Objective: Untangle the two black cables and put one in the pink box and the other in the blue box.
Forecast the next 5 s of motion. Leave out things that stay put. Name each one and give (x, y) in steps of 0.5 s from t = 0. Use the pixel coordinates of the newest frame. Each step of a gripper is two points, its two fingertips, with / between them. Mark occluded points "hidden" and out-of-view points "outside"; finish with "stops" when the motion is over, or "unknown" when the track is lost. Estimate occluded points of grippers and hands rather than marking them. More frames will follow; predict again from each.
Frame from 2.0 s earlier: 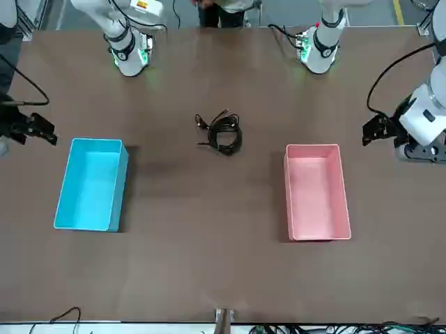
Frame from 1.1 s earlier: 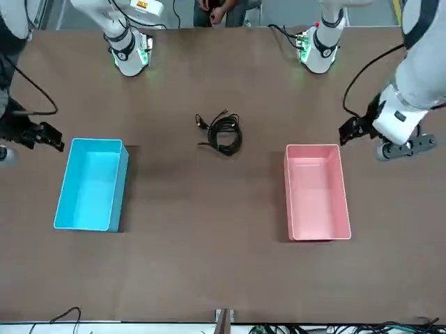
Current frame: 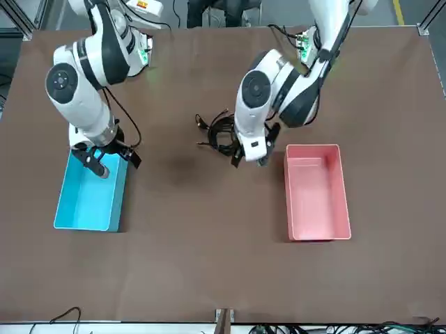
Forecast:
large coiled black cable: (224, 134) (224, 134) (224, 134) (224, 135) (224, 135) (224, 143) (219, 157) (206, 151) (199, 152) (197, 150) (196, 149)
small black power cable: (215, 122) (215, 122) (215, 122) (215, 123) (215, 124) (215, 131) (208, 148) (194, 145) (186, 148) (183, 145) (181, 144)
left gripper: (137, 168)/(141, 161) (142, 171)/(145, 164) (147, 173)/(151, 167) (150, 175)/(154, 169) (151, 176)/(155, 170) (151, 176)/(155, 171) (151, 178)/(155, 173) (154, 178)/(159, 174) (160, 171)/(166, 167) (166, 167)/(172, 162) (173, 162)/(179, 157)
right gripper: (236, 167)/(232, 163) (228, 177)/(224, 176) (224, 171)/(220, 170) (223, 164)/(219, 163) (224, 160)/(220, 160) (226, 165)/(222, 165) (230, 180)/(226, 180) (223, 175)/(219, 173) (219, 177)/(214, 175) (216, 174)/(211, 172) (215, 173)/(210, 171)

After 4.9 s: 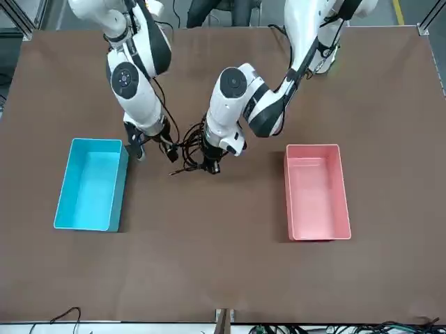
large coiled black cable: (196, 149) (196, 149) (196, 149) (198, 152) (201, 157) (222, 164) (264, 168) (294, 171) (324, 173) (334, 170) (319, 189)
small black power cable: (181, 144) (181, 144) (181, 143) (181, 142) (178, 141) (141, 141) (99, 152) (95, 165) (91, 178) (96, 192) (100, 198)
left gripper: (172, 162)/(178, 157) (175, 159)/(180, 154) (172, 154)/(178, 150) (171, 154)/(176, 150) (167, 154)/(171, 151) (126, 165)/(130, 160) (86, 176)/(91, 170) (83, 186)/(87, 181) (81, 196)/(84, 191) (83, 203)/(87, 197) (83, 206)/(87, 199)
right gripper: (215, 173)/(210, 171) (215, 173)/(210, 171) (215, 174)/(210, 171) (218, 177)/(213, 174) (222, 182)/(217, 179) (240, 194)/(236, 191) (277, 207)/(273, 204) (308, 210)/(304, 205) (339, 212)/(335, 206) (349, 210)/(343, 203) (341, 217)/(334, 207)

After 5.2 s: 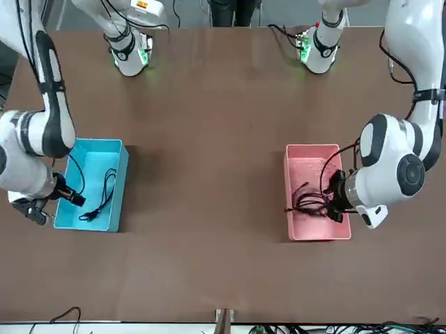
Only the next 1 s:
large coiled black cable: (311, 202) (311, 211) (311, 212)
left gripper: (81, 206)/(85, 199) (59, 187)/(62, 179) (54, 172)/(57, 165)
right gripper: (337, 222)/(329, 212) (345, 214)/(337, 205) (360, 179)/(352, 172)

